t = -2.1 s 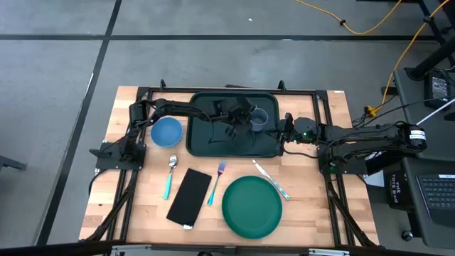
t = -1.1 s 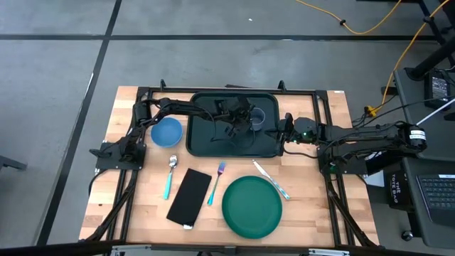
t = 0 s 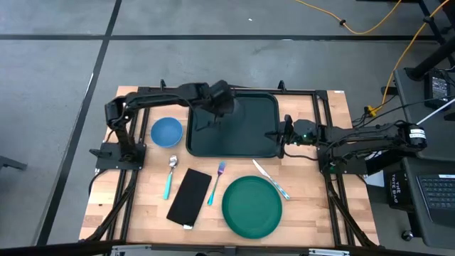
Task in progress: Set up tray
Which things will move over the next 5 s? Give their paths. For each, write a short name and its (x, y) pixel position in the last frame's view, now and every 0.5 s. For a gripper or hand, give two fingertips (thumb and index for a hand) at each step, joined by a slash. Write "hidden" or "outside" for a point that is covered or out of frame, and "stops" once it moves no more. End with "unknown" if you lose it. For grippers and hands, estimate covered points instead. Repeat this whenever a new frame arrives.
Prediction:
grey mug: (227, 106) hidden hidden hidden hidden hidden hidden hidden (205, 100) stops
robot's left gripper: (226, 111)/(226, 112) (214, 109)/(214, 109) (209, 109)/(209, 109) (208, 108)/(208, 108) (209, 107)/(209, 107) (208, 106)/(208, 106) (208, 105)/(208, 107) (208, 104)/(208, 107) (209, 97)/(210, 102) (209, 88)/(210, 92) (218, 111)/(218, 111)

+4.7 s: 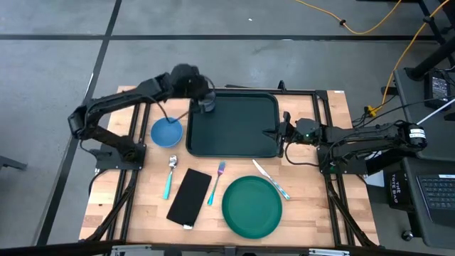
robot's left gripper: (211, 92)/(211, 92) (220, 124)/(220, 124) (217, 141)/(217, 141) (208, 141)/(208, 142) stops
robot's right gripper: (263, 133)/(263, 131) (263, 135)/(263, 133) (264, 148)/(264, 147) (272, 161)/(272, 160) (281, 173)/(281, 173) (281, 180)/(281, 179) (276, 182)/(277, 182) (274, 185)/(277, 181) (271, 187)/(274, 182) (270, 191)/(273, 186) (271, 190)/(272, 188)

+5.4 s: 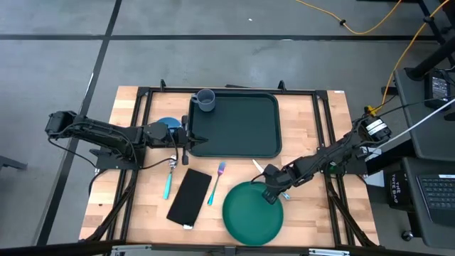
green plate: (253, 213) (252, 203) (249, 188) (244, 167) (237, 145) (228, 131) (222, 129) (220, 129) stops
robot's left gripper: (208, 140)/(208, 140) (208, 140)/(208, 141) (208, 140)/(208, 140) (208, 140)/(208, 140) (194, 139)/(194, 139) (191, 133)/(191, 133) stops
robot's right gripper: (269, 190)/(269, 190) (270, 183)/(270, 183) (269, 168)/(270, 168) (262, 146)/(262, 145) (256, 124)/(257, 124) (248, 114)/(248, 114) (242, 116)/(243, 116) (240, 116)/(240, 116) stops

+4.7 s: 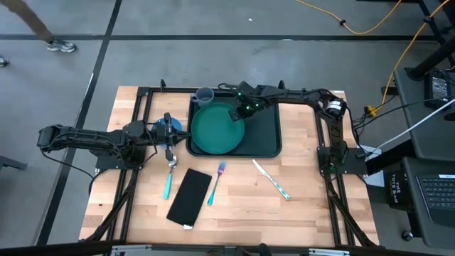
passer-by's hand: outside outside (181, 14)/(178, 20) outside (406, 33)/(402, 40) (409, 35)/(405, 41) outside outside outside outside outside
robot's left gripper: (191, 134)/(191, 135) (191, 134)/(191, 135) (191, 134)/(191, 135) (191, 135)/(192, 135) (192, 136)/(192, 136) (192, 134)/(192, 134) (187, 138)/(187, 138) (176, 137)/(176, 137) (174, 140)/(174, 141) (173, 138)/(175, 140) (173, 142)/(177, 145)
robot's right gripper: (239, 117)/(239, 116) (238, 117)/(239, 117) (238, 117)/(239, 117) (239, 114)/(240, 114) (247, 107)/(247, 106) (253, 124)/(254, 124) (253, 142)/(253, 142) stops

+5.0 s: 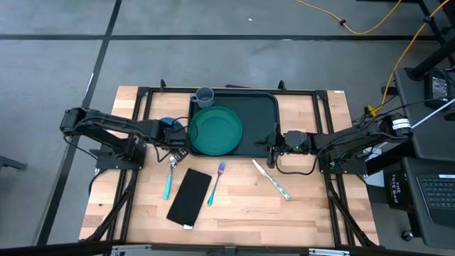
blue bowl: (166, 132) (166, 132) (167, 132) (168, 132) (171, 129) (182, 124) (193, 124) (208, 123) (213, 123) stops
robot's left gripper: (173, 142)/(177, 145) (173, 141)/(176, 145) (173, 143)/(175, 146) (174, 146)/(174, 146) (178, 146)/(178, 146) (183, 136)/(183, 136) (194, 141)/(194, 141) (209, 138)/(209, 138) stops

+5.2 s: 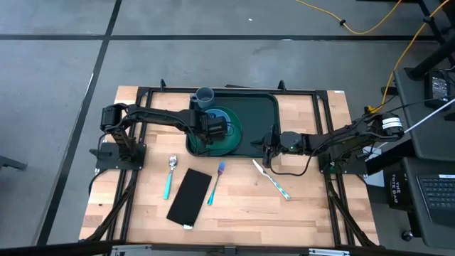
robot's left gripper: (212, 138)/(212, 139) (212, 136)/(212, 138) (211, 131)/(211, 132) (201, 142)/(201, 142) (196, 154)/(196, 154) (195, 162)/(195, 163) (195, 173)/(195, 174) (176, 196)/(176, 196) (170, 204)/(170, 204) (171, 205)/(171, 205) (168, 211)/(168, 211)

